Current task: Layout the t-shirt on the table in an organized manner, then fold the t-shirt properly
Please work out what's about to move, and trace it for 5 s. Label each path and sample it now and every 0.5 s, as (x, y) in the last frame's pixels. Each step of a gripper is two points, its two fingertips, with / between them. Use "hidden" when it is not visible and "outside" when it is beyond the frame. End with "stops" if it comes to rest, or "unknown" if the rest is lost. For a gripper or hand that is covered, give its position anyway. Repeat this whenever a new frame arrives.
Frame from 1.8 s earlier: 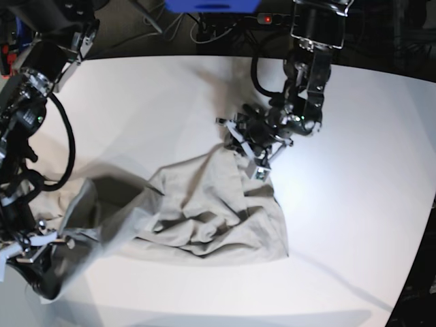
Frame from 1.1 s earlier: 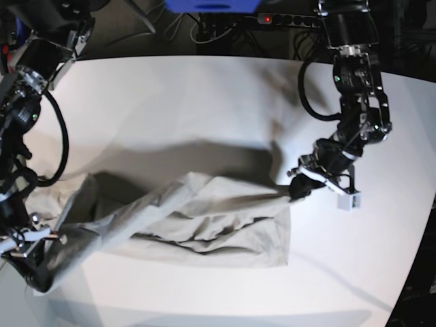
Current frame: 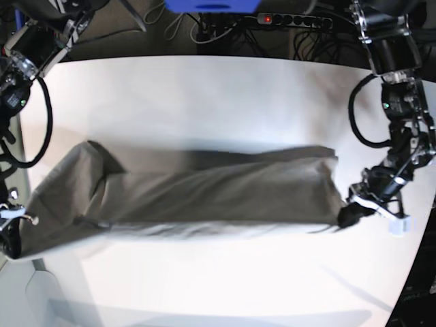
beige t-shirt: (174, 195) (170, 195) (185, 174) (192, 162) (192, 158) (188, 157) stops
robot's left gripper: (344, 225)/(343, 226) (335, 198)/(335, 199) (325, 114)/(324, 114) (339, 78)/(335, 78) (367, 89)/(342, 90) (344, 161)/(316, 165) (310, 168)/(281, 169) (296, 166)/(288, 167) (331, 191)/(319, 194) (338, 126)/(307, 131) (314, 79)/(282, 82)
robot's right gripper: (15, 257)/(14, 256) (11, 227)/(11, 227) (18, 169)/(17, 169) (19, 166)/(18, 166) (21, 156)/(20, 156) (26, 150)/(21, 149) (32, 148)/(22, 145) (33, 142)/(23, 139) (34, 134)/(24, 131) (50, 120)/(40, 118) (46, 127)/(37, 125)

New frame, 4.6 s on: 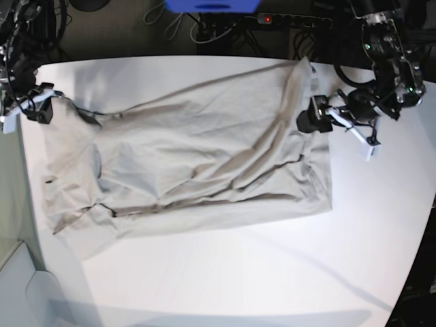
beige t-shirt: (185, 157) (185, 157) (185, 158) (185, 159) (181, 164) (176, 170) (173, 173) stops
robot's left gripper: (334, 124)/(302, 127) (305, 76)/(274, 79) (290, 77)/(271, 79) (295, 88)/(294, 88) (315, 103)/(314, 104) (337, 125)/(336, 125) (341, 152)/(340, 152) stops
robot's right gripper: (50, 122)/(40, 119) (49, 126)/(39, 124) (51, 125)/(42, 122) (53, 117)/(43, 115) (69, 120)/(60, 117) (68, 122)/(67, 122) (54, 156)/(53, 156) (85, 123)/(79, 123) (111, 123)/(97, 127) (134, 108)/(115, 113) (122, 112)/(121, 112)

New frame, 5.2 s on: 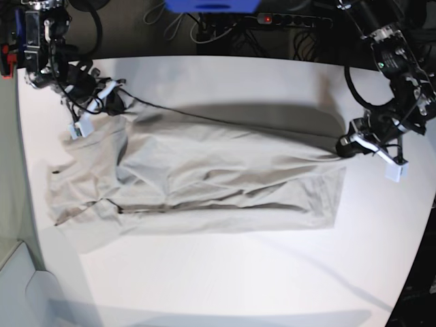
beige t-shirt: (173, 173) (178, 192) (209, 239) (199, 274) (195, 269) (234, 258) (283, 245) (274, 235) (272, 221) (290, 210) (290, 206)
robot's left gripper: (342, 153)/(341, 153) (353, 187)/(352, 188) (382, 285)/(381, 285) outside outside outside outside (386, 316)/(385, 317) (419, 197)/(418, 197) (426, 138)/(425, 138) (432, 135)/(431, 136)
robot's right gripper: (122, 111)/(122, 111) (84, 173)/(83, 173) (39, 262)/(38, 262) outside (1, 308)/outside (10, 318)/(9, 318) outside (69, 272)/(69, 273) (151, 246)/(144, 249) (196, 235)/(187, 238) (200, 187)/(192, 190)

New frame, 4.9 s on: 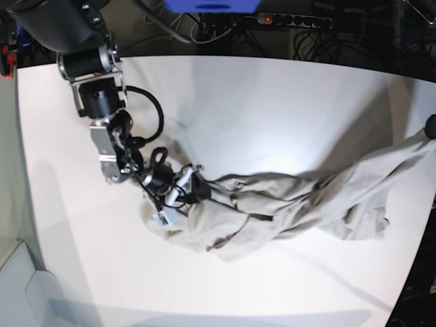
beige t-shirt: (290, 206) (292, 206) (292, 206) (290, 206) (290, 206) (290, 206) (290, 206) (289, 204) (283, 205) stops
robot's left gripper: (431, 135)/(430, 136) (432, 136)/(432, 137) (429, 142)/(428, 142) (423, 139)/(422, 139) (422, 139)/(422, 140) (422, 139)/(422, 140) (422, 140)/(422, 140) (424, 145)/(423, 146) (418, 179)/(417, 180) (409, 189)/(409, 190) (408, 182)/(407, 183)
robot's right gripper: (208, 196)/(198, 200) (169, 178)/(163, 183) (253, 221)/(240, 231) (253, 227)/(232, 236) (270, 208)/(249, 220) (273, 210)/(259, 218) (259, 213)/(255, 215) (254, 242)/(253, 243) (192, 260)/(191, 260) (190, 234)/(178, 242) (242, 196)/(222, 216)

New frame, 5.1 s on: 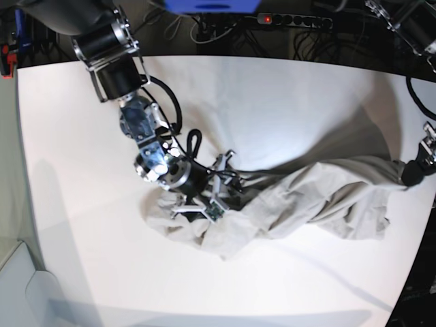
beige t-shirt: (281, 203) (281, 203) (278, 209) (267, 228) (267, 208) (252, 202) (243, 199) stops
robot's left gripper: (408, 183)/(407, 183) (408, 183)/(407, 183) (409, 185)/(408, 186) (412, 223)/(411, 224) (410, 233)/(409, 234) (391, 218)/(390, 218) (390, 216)/(389, 217) stops
robot's right gripper: (241, 196)/(221, 215) (238, 206)/(219, 223) (216, 236)/(214, 237) (168, 281)/(167, 282) (141, 228)/(140, 229) (159, 170)/(157, 171) (168, 160)/(149, 173) (169, 175)/(149, 189) (172, 155)/(152, 170) (172, 154)/(151, 168) (177, 145)/(159, 158)

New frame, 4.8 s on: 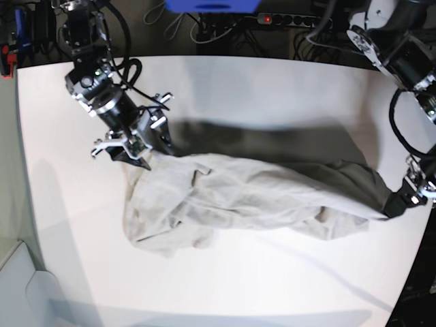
beige t-shirt: (243, 198) (243, 198) (238, 204) (214, 234) (191, 263) (176, 261) (186, 219) (205, 196) (206, 191) (202, 193) (195, 191)
robot's left gripper: (390, 214)/(390, 214) (390, 214)/(390, 214) (390, 214)/(390, 215) (377, 256)/(376, 256) outside outside (339, 226)/(339, 227) (331, 155)/(330, 155) (336, 153)/(335, 154) (307, 193)/(300, 195) (346, 194)/(339, 196)
robot's right gripper: (172, 153)/(152, 168) (172, 155)/(162, 163) (162, 162)/(161, 163) (121, 234)/(119, 235) outside (2, 313)/(0, 313) (98, 167)/(96, 167) (104, 137)/(103, 137) (98, 132)/(96, 133) (96, 145)/(94, 146) (66, 158)/(65, 159)

